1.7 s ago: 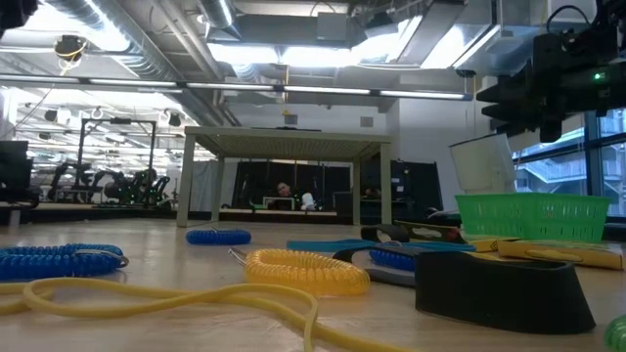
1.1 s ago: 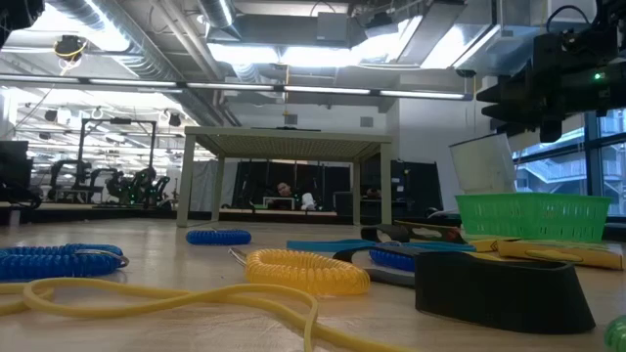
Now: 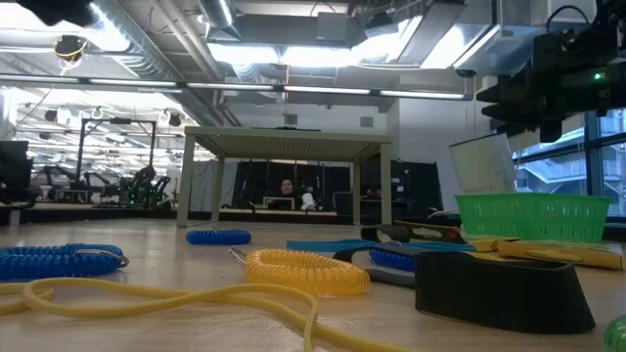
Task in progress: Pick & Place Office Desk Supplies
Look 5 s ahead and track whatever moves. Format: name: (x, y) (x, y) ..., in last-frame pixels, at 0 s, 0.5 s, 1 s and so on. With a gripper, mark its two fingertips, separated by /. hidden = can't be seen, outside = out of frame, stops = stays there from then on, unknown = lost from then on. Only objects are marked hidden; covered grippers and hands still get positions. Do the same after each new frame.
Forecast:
teal elastic band: (333, 245) (333, 245) (333, 245) (333, 245) (333, 222) (335, 193) (342, 106) (350, 20) (264, 15) (177, 11) (35, 12)
robot's left gripper: (93, 25)/outside (221, 118)/(214, 116) (301, 193)/(295, 196) (307, 250)/(303, 258) (300, 259)/(299, 259) (324, 182)/(324, 182) (334, 70)/(334, 70) (343, 5)/(343, 5) outside outside outside

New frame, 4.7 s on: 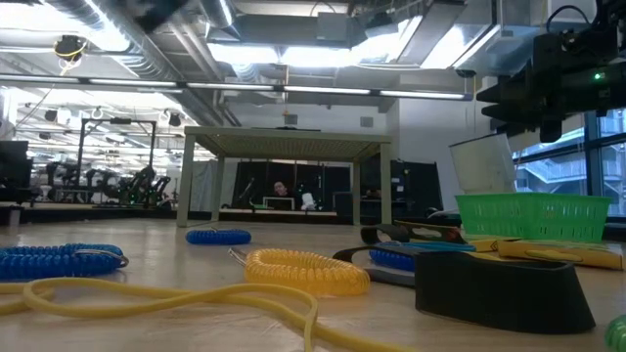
robot's left gripper: outside outside outside outside (98, 16)/outside (21, 139)/outside outside outside outside outside outside

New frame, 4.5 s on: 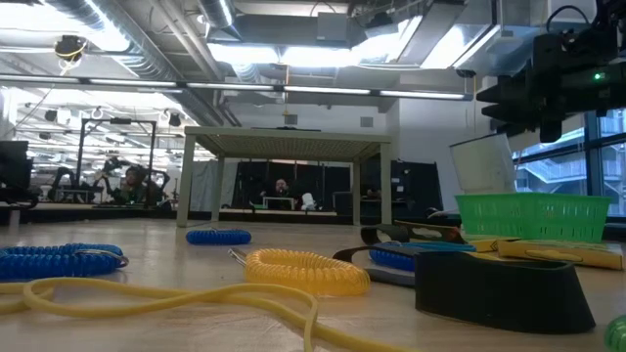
robot's left gripper: outside outside outside outside outside outside outside outside outside outside (161, 127)/(167, 120)

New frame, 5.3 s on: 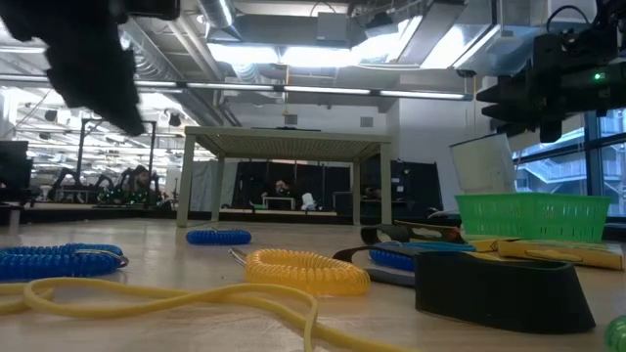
yellow rubber band: (215, 309) (215, 309) (215, 309) (215, 309) (221, 307) (246, 267) (285, 173) (325, 78) (320, 42) (291, 29) hidden
robot's left gripper: (135, 133)/(126, 106) (132, 158)/(44, 127) (153, 250)/(57, 257) (162, 290)/(77, 325) (125, 323)/(123, 324) (232, 175)/(232, 175) (273, 81)/(273, 81) outside outside outside outside

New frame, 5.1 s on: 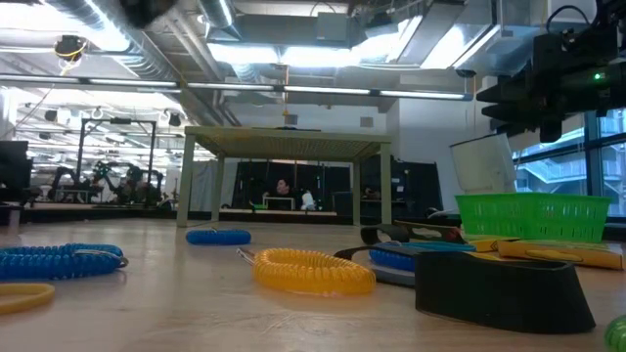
yellow rubber band: (24, 297) (24, 297) (24, 297) (24, 297) (24, 297) (24, 297) (24, 297) (33, 288) (54, 265) (160, 173) (288, 63)
robot's left gripper: outside outside outside outside outside (36, 118)/outside (29, 283)/outside (55, 294)/outside (79, 276)/(79, 276) (285, 20)/(285, 20) outside

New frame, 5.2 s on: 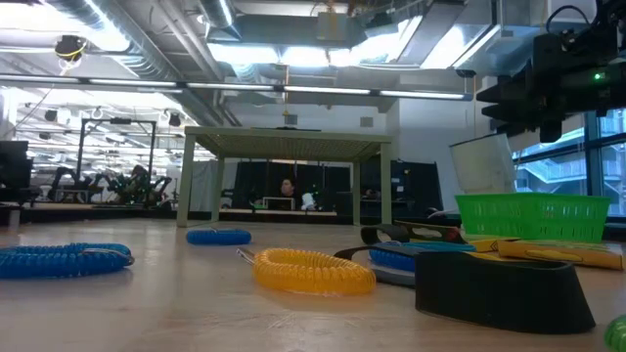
yellow rubber band: (338, 20) (348, 77) (245, 144) (44, 123) hidden hidden hidden hidden hidden hidden hidden
robot's left gripper: outside outside outside outside outside outside outside outside (20, 45)/(0, 15) outside (177, 35)/(174, 23)

